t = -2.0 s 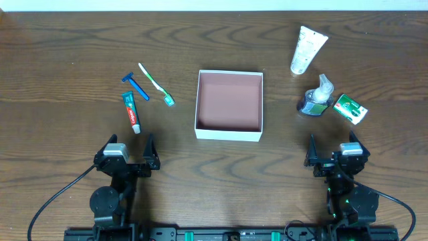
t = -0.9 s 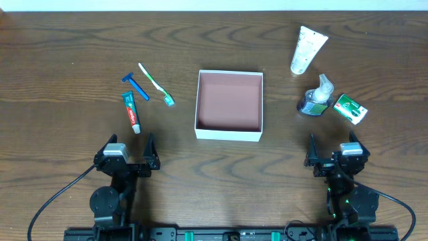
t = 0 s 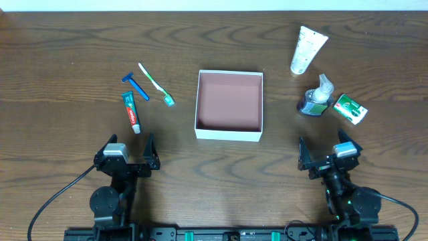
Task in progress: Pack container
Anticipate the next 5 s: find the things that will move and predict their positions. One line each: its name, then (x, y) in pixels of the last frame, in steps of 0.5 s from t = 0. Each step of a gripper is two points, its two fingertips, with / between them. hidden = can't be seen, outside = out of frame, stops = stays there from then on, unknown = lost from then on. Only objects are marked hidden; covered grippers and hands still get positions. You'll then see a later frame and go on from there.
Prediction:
clear pump soap bottle: (316, 98) (316, 98) (316, 98) (316, 98) (316, 98) (316, 98) (314, 95) (311, 92) (271, 80) (228, 73) (216, 90)
right gripper: (301, 137)/(340, 129) (306, 112)/(340, 99) (301, 119)/(314, 90) (310, 104)/(326, 72) (316, 99)/(328, 72) (318, 96)/(326, 80) (316, 93)/(324, 78) (315, 90)/(322, 77) (279, 83)/(282, 69) (239, 79)/(239, 64) (219, 94)/(221, 80)

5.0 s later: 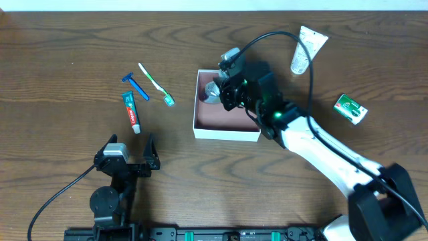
right gripper: (219, 94)/(221, 80) (217, 93)/(217, 78) (210, 92)/(209, 77) (208, 91)/(204, 74) (216, 98)/(213, 73) (226, 106)/(225, 72) (221, 123)/(219, 96) (210, 127)/(206, 109) (209, 123)/(205, 107) (206, 119)/(204, 104) (201, 112)/(203, 98)

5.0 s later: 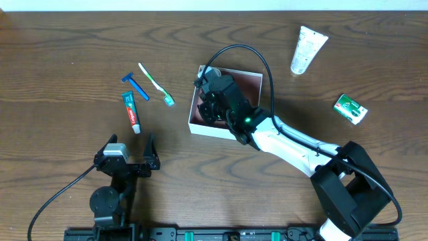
clear pump soap bottle: (214, 88) (214, 86) (214, 83) (213, 80) stops
right gripper: (201, 112)/(203, 98) (203, 110)/(204, 97) (205, 108)/(206, 96) (207, 105)/(207, 94) (203, 104)/(205, 93) (202, 114)/(203, 103) (218, 122)/(218, 110) (238, 123)/(237, 110) (247, 121)/(245, 108) (249, 114)/(247, 99) (245, 103)/(243, 87)

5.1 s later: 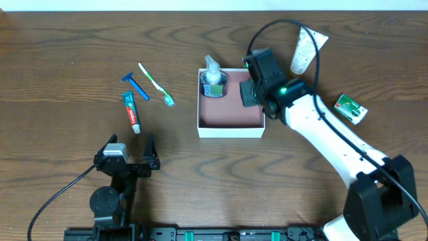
white lotion tube: (308, 50) (308, 50) (308, 50) (308, 50) (305, 50) (301, 51) (282, 51) (250, 53) (224, 82) (214, 89) (211, 89)
right gripper: (245, 102)/(242, 86) (275, 72)/(275, 51) (306, 59)/(302, 36) (312, 54)/(306, 36) (311, 51)/(305, 37) (310, 47)/(305, 36) (296, 47)/(289, 36) (270, 50)/(259, 38) (227, 70)/(228, 63) (213, 77)/(217, 66) (208, 78)/(212, 63)

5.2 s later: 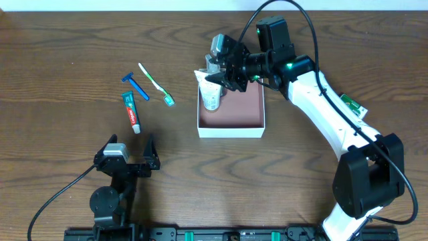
green and white soap carton: (350, 109) (350, 109) (350, 109) (350, 109) (350, 109) (350, 109) (350, 109) (350, 109) (339, 89) (308, 80) (247, 87)
right gripper: (206, 79)/(210, 62) (201, 60)/(212, 35) (299, 67)/(294, 45) (317, 85)/(330, 87) (333, 100)/(360, 122) (342, 95)/(367, 120) (334, 98)/(359, 120) (335, 100)/(358, 119) (329, 79)/(348, 99) (302, 74)/(312, 85) (241, 94)/(240, 79)

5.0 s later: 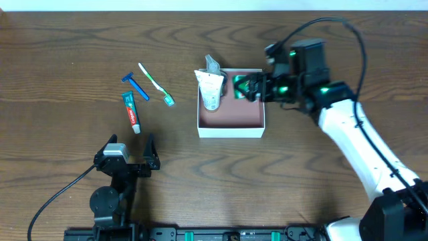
green and white soap carton: (247, 87) (223, 104) (216, 114) (216, 119) stops
left gripper: (114, 135)/(151, 134) (114, 135)/(151, 134) (114, 135)/(151, 134) (114, 135)/(151, 134) (114, 135)/(151, 134) (114, 135)/(151, 134) (114, 135)/(151, 134) (114, 128)/(152, 130) (117, 101)/(147, 114) (120, 91)/(143, 108) (120, 96)/(142, 110)
right gripper: (241, 94)/(240, 79) (214, 111)/(213, 94) (204, 116)/(203, 99) (204, 117)/(203, 97) (215, 114)/(213, 92) (283, 88)/(289, 66) (329, 74)/(344, 54) (331, 77)/(347, 58) stops

